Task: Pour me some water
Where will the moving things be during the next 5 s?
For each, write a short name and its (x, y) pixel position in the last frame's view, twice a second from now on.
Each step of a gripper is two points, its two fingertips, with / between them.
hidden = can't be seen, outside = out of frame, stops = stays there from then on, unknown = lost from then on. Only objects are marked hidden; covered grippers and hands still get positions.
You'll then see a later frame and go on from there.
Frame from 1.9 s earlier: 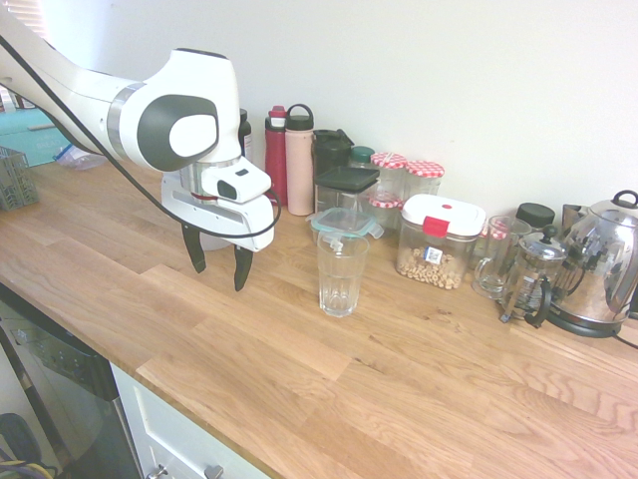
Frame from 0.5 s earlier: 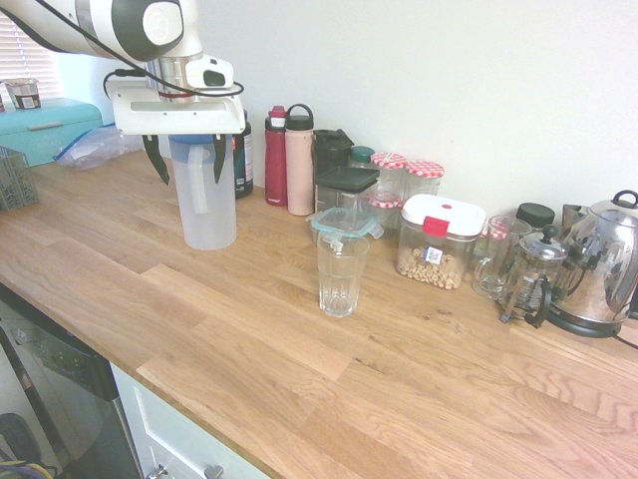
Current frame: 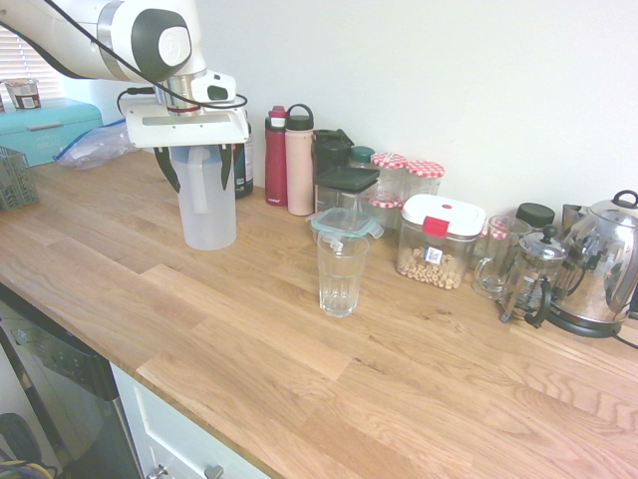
translucent pitcher with blue lid: (204, 189) (204, 189) (205, 188) (204, 182) (227, 155) (282, 128) (351, 135) (417, 144) (450, 187) (423, 239) (411, 259)
gripper: (223, 181)/(181, 184) (218, 183)/(187, 185) (209, 184)/(195, 185) (205, 183)/(199, 184) (223, 162)/(215, 162) (296, 118)/(287, 118) (375, 108)/(365, 108) (447, 139)/(436, 139) (492, 169)/(483, 171) (458, 214)/(450, 217) (441, 230)/(433, 233)

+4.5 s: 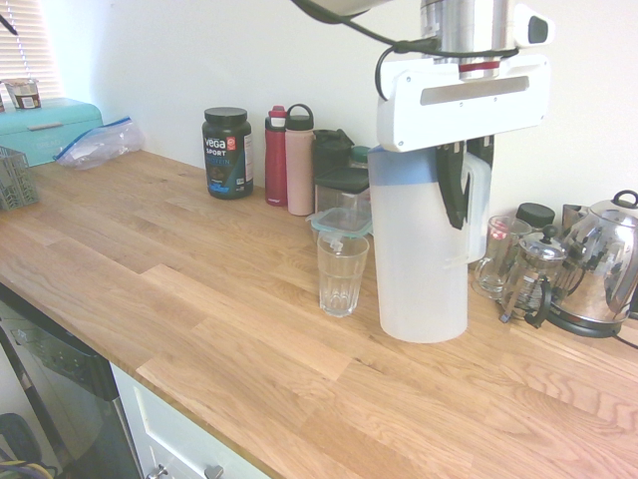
translucent pitcher with blue lid: (424, 237) (411, 258) (399, 278) (394, 282) (405, 254) (415, 226) (376, 149) (266, 55) (214, 61) (214, 108) (218, 167)
gripper: (460, 213)/(452, 216) (441, 230)/(433, 233) (434, 249)/(426, 252) (427, 242)/(420, 246) (431, 240)/(424, 243) (434, 205)/(426, 208) (401, 82)/(392, 84) outside (197, 13)/(190, 11) (189, 82)/(182, 82) (194, 146)/(188, 145)

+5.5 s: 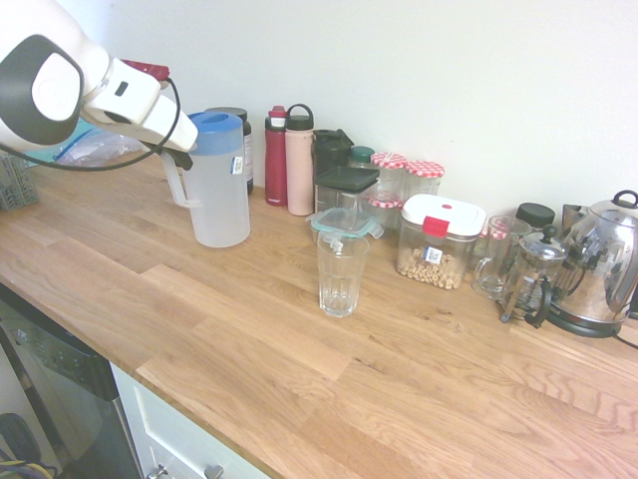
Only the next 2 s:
translucent pitcher with blue lid: (213, 179) (211, 193) stops
gripper: (187, 163)/(181, 161) (186, 178)/(181, 176) (182, 180)/(177, 178) (187, 181)/(175, 176) (162, 198)/(139, 185)

